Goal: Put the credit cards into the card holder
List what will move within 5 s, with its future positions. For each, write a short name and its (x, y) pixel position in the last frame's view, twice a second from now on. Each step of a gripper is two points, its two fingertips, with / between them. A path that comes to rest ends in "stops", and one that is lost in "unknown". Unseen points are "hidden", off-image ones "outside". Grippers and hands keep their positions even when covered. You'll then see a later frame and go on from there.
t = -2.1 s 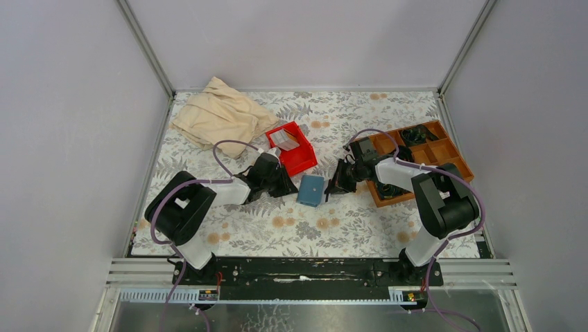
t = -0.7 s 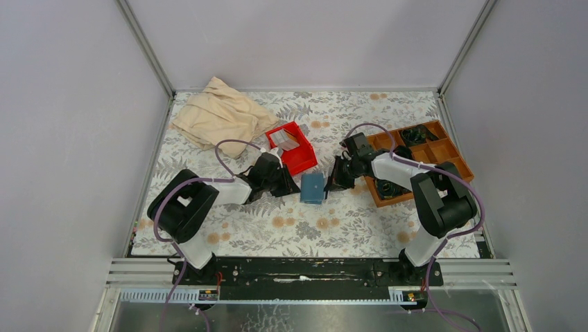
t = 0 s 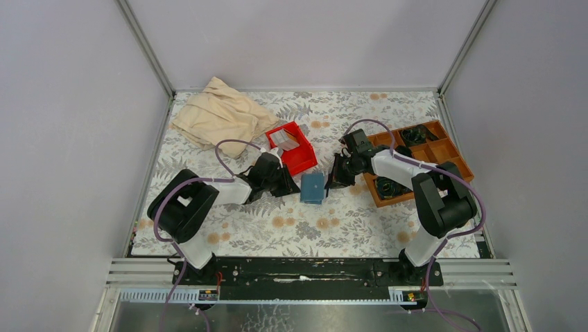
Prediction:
white credit card with black stripe: (328, 184) (328, 185) (328, 185) (328, 184) (328, 184) (328, 183) (327, 182) (323, 181) (321, 183) (314, 182) (311, 182)
robot's right gripper: (326, 187)/(326, 187) (326, 188)/(326, 188) (327, 188)/(327, 188) (326, 187)/(326, 187) (326, 187)/(326, 187) (326, 185)/(326, 185) (325, 184)/(325, 184) (322, 183)/(322, 183) (319, 185)/(319, 185) (311, 184)/(311, 184) (309, 186)/(309, 186)

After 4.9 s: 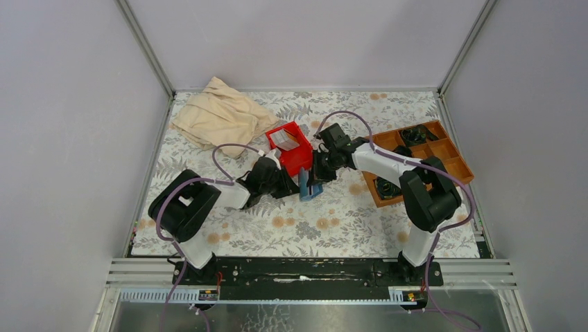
blue card holder: (310, 184) (305, 186) (299, 189) (297, 189) (295, 189) (296, 189) (295, 189) (294, 190) stops
white credit card with black stripe: (311, 182) (312, 184) (309, 185) (303, 184) (298, 183) (297, 186) (297, 190) stops
robot's left gripper: (297, 192)/(299, 191) (288, 201)/(292, 200) (282, 208)/(285, 207) (286, 204)/(289, 203) (285, 204)/(288, 203) (286, 204)/(289, 202) (283, 205)/(287, 204) (270, 220)/(276, 218) (275, 195)/(282, 193) stops
robot's right gripper: (308, 185)/(308, 185) (313, 189)/(313, 189) (308, 187)/(308, 187) (299, 183)/(299, 183) (295, 185)/(295, 185) (294, 189)/(294, 189) (294, 194)/(294, 194) stops

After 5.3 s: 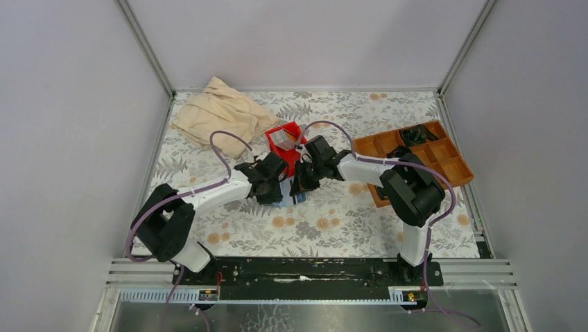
robot's left gripper: (272, 201)/(278, 200) (265, 205)/(271, 204) (264, 202)/(270, 201) (264, 200)/(270, 199) (261, 198)/(267, 197) (258, 184)/(265, 182) (260, 187)/(265, 186) (258, 193)/(263, 192) stops

